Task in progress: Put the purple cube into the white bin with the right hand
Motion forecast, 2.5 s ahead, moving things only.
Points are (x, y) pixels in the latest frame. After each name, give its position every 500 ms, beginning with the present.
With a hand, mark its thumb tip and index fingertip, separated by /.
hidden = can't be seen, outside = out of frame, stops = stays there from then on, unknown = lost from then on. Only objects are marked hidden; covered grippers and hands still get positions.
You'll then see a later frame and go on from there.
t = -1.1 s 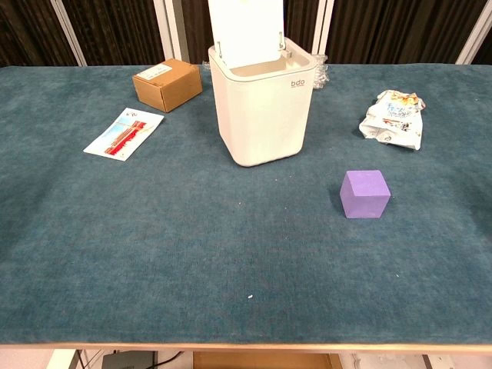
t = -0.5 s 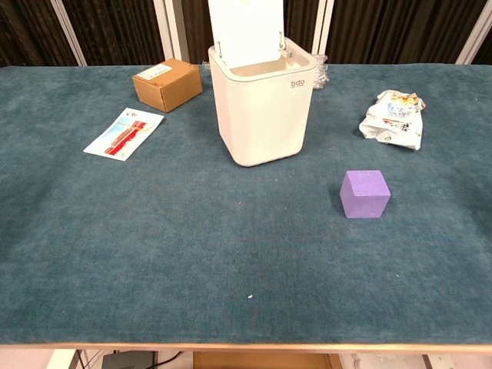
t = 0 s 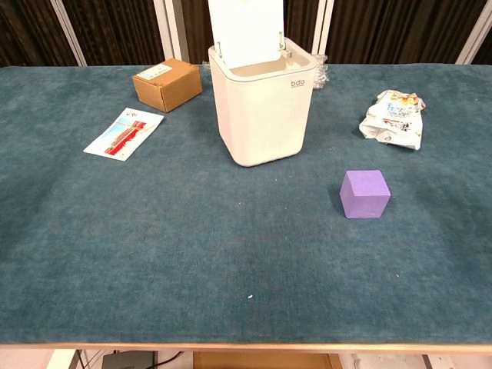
purple cube: (365, 194) (365, 194) (369, 198) (392, 119) (335, 2) (247, 57)
right robot hand: outside (395, 204)/(353, 141) (365, 211)/(346, 184) (381, 125)/(371, 102) outside (247, 61)/(230, 26)

